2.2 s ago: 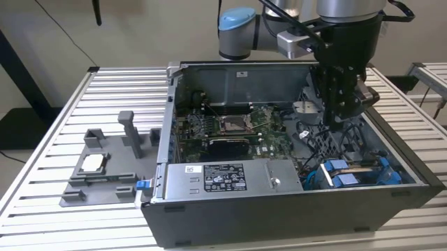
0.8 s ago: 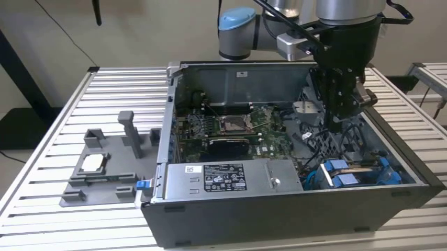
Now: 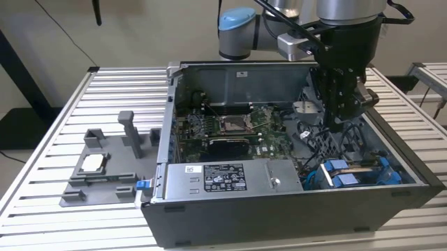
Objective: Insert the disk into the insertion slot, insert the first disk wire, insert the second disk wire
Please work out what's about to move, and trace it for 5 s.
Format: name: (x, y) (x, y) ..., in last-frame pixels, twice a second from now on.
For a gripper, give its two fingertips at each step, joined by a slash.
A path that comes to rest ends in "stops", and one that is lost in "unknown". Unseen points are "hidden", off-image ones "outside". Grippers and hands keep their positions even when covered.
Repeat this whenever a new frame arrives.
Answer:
gripper: (329, 126)/(334, 132) (331, 127)/(335, 131) (334, 129)/(335, 130) (335, 126)/(338, 128) (333, 124)/(341, 131) (332, 126)/(340, 133) (333, 126)/(340, 133) (334, 128)/(338, 132) (336, 131)/(339, 133) (340, 135)/(342, 137) (343, 140)/(345, 142)

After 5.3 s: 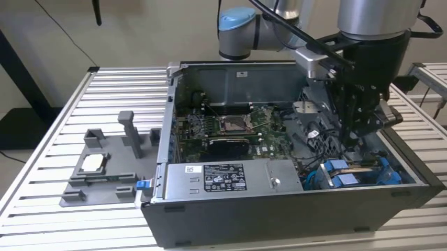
gripper: (345, 142)/(348, 145) (345, 141)/(347, 143) (346, 140)/(348, 143) (348, 142)/(350, 145) (350, 144)/(353, 146) (354, 145)/(357, 148) (359, 147)/(362, 150) (361, 150)/(363, 152) (359, 152)/(362, 154) stops

